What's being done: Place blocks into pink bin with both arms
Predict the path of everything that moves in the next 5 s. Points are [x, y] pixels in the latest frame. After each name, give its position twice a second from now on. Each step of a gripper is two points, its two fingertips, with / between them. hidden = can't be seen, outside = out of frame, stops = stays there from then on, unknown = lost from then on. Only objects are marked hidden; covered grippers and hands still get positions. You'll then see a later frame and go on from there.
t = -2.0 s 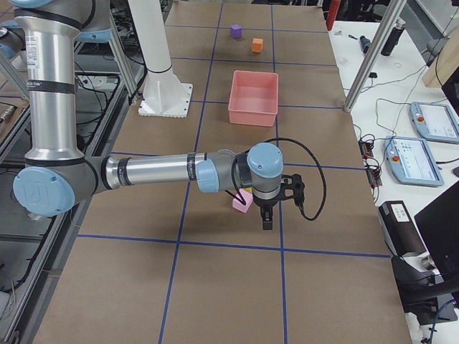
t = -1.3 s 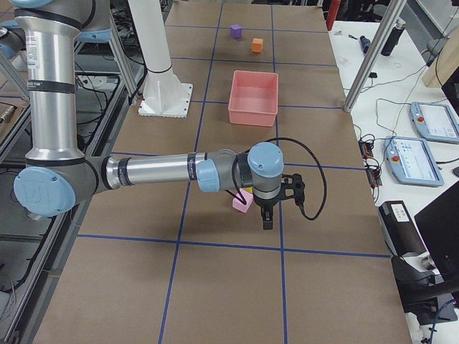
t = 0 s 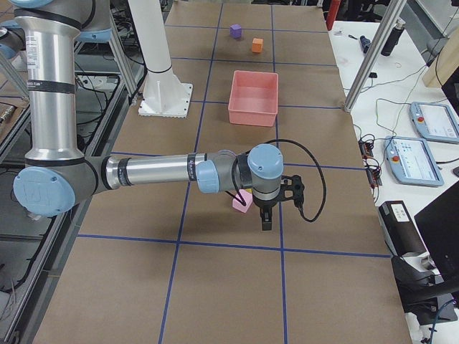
robot's left gripper: outside outside outside/[260, 3] [248, 7]/[251, 12] [239, 16]/[243, 22] [236, 19]/[240, 26] [234, 21]/[238, 28] [234, 25]/[237, 32] [233, 28]/[236, 35] [234, 26]/[236, 29] [248, 23]/[251, 26]
robot's right gripper: [265, 200]/[266, 225] [265, 199]/[267, 224] [265, 199]/[267, 224] [265, 198]/[267, 223] [265, 198]/[267, 223] [265, 199]/[267, 224] [263, 200]/[265, 225] [262, 201]/[264, 226] [263, 201]/[264, 226] [265, 197]/[267, 222] [270, 183]/[274, 207]

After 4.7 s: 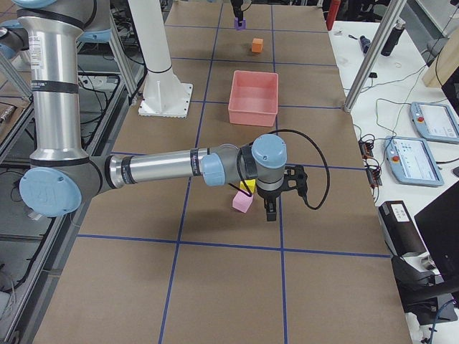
purple block: [240, 23] [247, 36] [255, 49] [258, 59] [256, 66] [255, 69] [255, 70] [254, 70] [253, 74] [250, 84] [246, 99]
robot's left gripper: [237, 23]/[239, 27] [254, 23]/[257, 27] [257, 39]/[262, 42] [254, 63]/[260, 67] [252, 67]/[258, 71] [252, 68]/[257, 72] [252, 68]/[257, 72] [251, 68]/[257, 72] [250, 72]/[256, 77] [247, 80]/[252, 85] [247, 77]/[254, 84]
robot's right gripper: [267, 193]/[270, 217] [269, 179]/[273, 203] [266, 174]/[263, 197] [263, 178]/[259, 199] [261, 167]/[261, 186] [255, 167]/[256, 185] [252, 171]/[253, 188] [250, 174]/[251, 191] [247, 173]/[249, 190] [247, 174]/[248, 188] [249, 171]/[250, 183]

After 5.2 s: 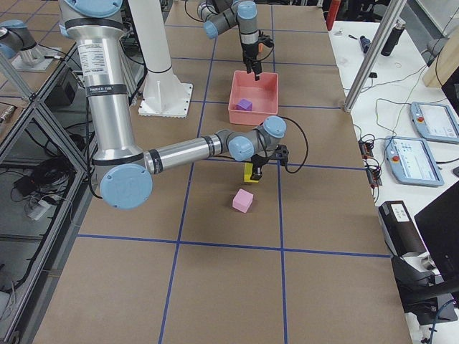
yellow block: [251, 173] [266, 135] [264, 111] [263, 87] [260, 84] [257, 84] [254, 84] [251, 85] [252, 89] [254, 94] [254, 94]
robot's left gripper: [252, 72]/[258, 79] [263, 49]/[266, 57] [266, 29]/[265, 37] [262, 27]/[259, 34] [262, 32]/[261, 39] [262, 35]/[261, 42] [260, 37]/[259, 44] [259, 39]/[258, 45] [258, 41]/[257, 48] [258, 43]/[257, 48] [258, 39]/[257, 44]
robot's right gripper: [254, 163]/[254, 175] [271, 122]/[271, 134] [271, 93]/[270, 104] [264, 82]/[264, 92] [262, 80]/[261, 89] [258, 81]/[258, 90] [254, 81]/[254, 90] [251, 81]/[251, 90] [249, 83]/[249, 92] [250, 77]/[248, 89] [257, 72]/[254, 85]

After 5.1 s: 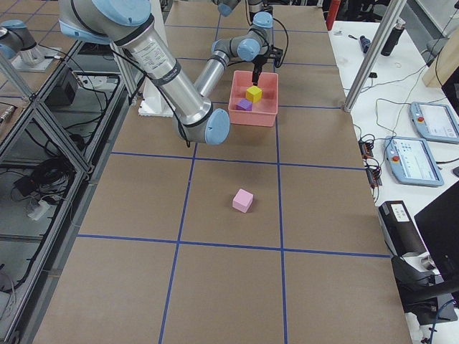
orange block: hidden [260, 36] [252, 49] [243, 64] [234, 79] [234, 79] [235, 79] [235, 80] [235, 81] [242, 96] [242, 97]
robot's left gripper: [258, 38]/[258, 42] [260, 35]/[262, 39] [258, 42]/[262, 46] [242, 66]/[246, 70] [234, 76]/[237, 81] [234, 77]/[237, 82] [235, 77]/[238, 82] [235, 77]/[238, 82] [234, 75]/[238, 82] stops
robot's right gripper: [259, 73]/[255, 85] [266, 99]/[266, 113] [265, 134]/[273, 149] [255, 164]/[268, 178] [246, 179]/[262, 193] [244, 186]/[259, 201] [243, 188]/[257, 203] [238, 187]/[253, 202] [236, 189]/[250, 204] [235, 191]/[249, 206] [235, 193]/[248, 207]

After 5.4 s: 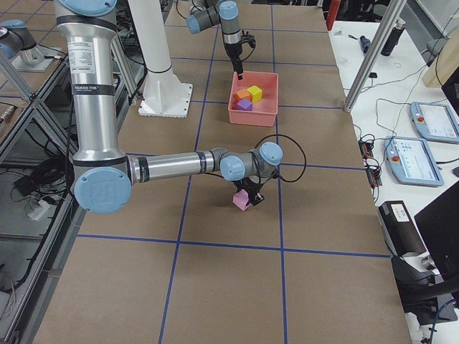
pink block: [243, 199] [253, 165] [263, 132] [266, 111] [260, 105] [255, 99] [255, 99] [259, 102] [263, 106] stops
robot's left gripper: [237, 71]/[241, 79] [246, 64]/[250, 71] [256, 48]/[258, 57] [261, 32]/[260, 40] [263, 20]/[261, 28] [264, 17]/[261, 25] [263, 17]/[261, 26] [268, 9]/[264, 17] outside outside outside
robot's right gripper: [239, 193]/[248, 202] [251, 179]/[260, 188] [266, 139]/[272, 150] [260, 92]/[262, 102] [246, 79]/[247, 87] [247, 84]/[247, 92] [256, 82]/[256, 95] [273, 96]/[274, 111] [280, 145]/[288, 163] [272, 187]/[279, 209] [270, 210]/[275, 234]

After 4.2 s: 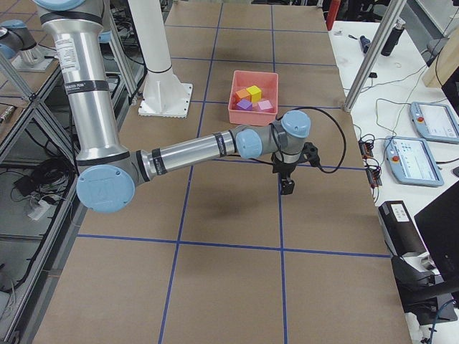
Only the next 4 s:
robot's right gripper: [275, 173]/[283, 192] [270, 199]/[276, 222] [268, 218]/[274, 243] [261, 224]/[266, 250] stops

